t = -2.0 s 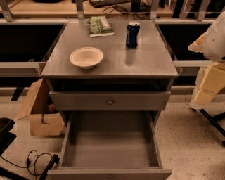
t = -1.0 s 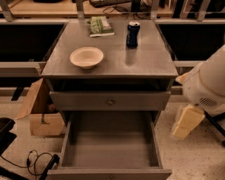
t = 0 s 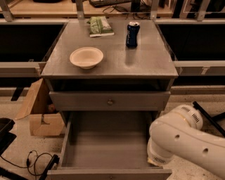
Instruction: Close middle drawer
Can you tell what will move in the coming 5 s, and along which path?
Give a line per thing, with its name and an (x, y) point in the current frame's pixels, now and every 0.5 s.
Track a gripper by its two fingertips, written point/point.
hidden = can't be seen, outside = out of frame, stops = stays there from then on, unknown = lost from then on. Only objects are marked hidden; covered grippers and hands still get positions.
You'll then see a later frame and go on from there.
robot gripper: (153, 138)/(150, 162) (151, 160)/(149, 179) outside outside outside outside outside outside outside outside outside

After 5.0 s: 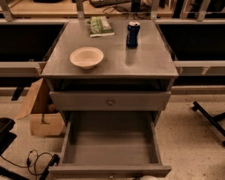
gray wooden drawer with knob: (110, 143) (110, 141) (110, 139) (110, 137) (110, 137) (110, 137) (110, 137) (110, 135) (110, 134) (110, 132) (110, 130)
robot gripper: outside outside outside (133, 171)/(129, 179) outside outside outside (131, 169)/(127, 179) (131, 166)/(126, 179) (131, 164)/(126, 176) (130, 162)/(126, 173)

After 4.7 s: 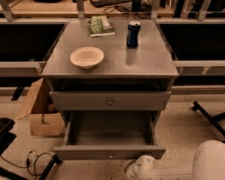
gray wooden drawer with knob: (110, 131) (110, 130) (110, 128) stops
robot gripper: (130, 163)/(126, 175) (130, 161)/(126, 172) (129, 159)/(125, 169) (128, 157)/(123, 167) (128, 157)/(123, 166) (128, 157)/(123, 166) (131, 154)/(122, 172) (134, 151)/(121, 177) outside outside outside

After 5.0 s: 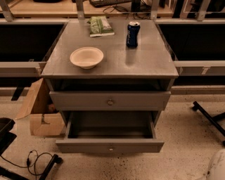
robot gripper: outside (131, 172)/(128, 179) (130, 166)/(126, 175) (129, 159)/(124, 169) (127, 156)/(122, 166) (129, 154)/(125, 164) (131, 151)/(128, 160) (132, 150)/(130, 160) stops

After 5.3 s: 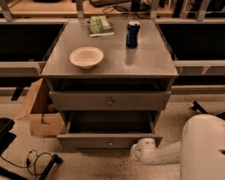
robot gripper: (134, 150)/(132, 159) (133, 154)/(130, 163) (130, 166)/(126, 175) outside (128, 174)/(124, 179) (127, 168)/(124, 173) (124, 158)/(121, 165) (122, 151)/(120, 161) (122, 150)/(120, 159) stops

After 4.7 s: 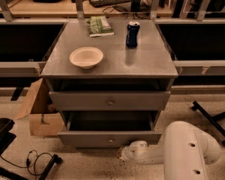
robot gripper: (121, 149)/(120, 159) (121, 149)/(119, 158) (120, 149)/(119, 158) (120, 149)/(119, 157) (120, 149)/(119, 157) (121, 154)/(120, 161) (124, 162)/(123, 169) (127, 165)/(126, 172) (129, 155)/(128, 162) (131, 142)/(130, 149) (133, 138)/(131, 145)

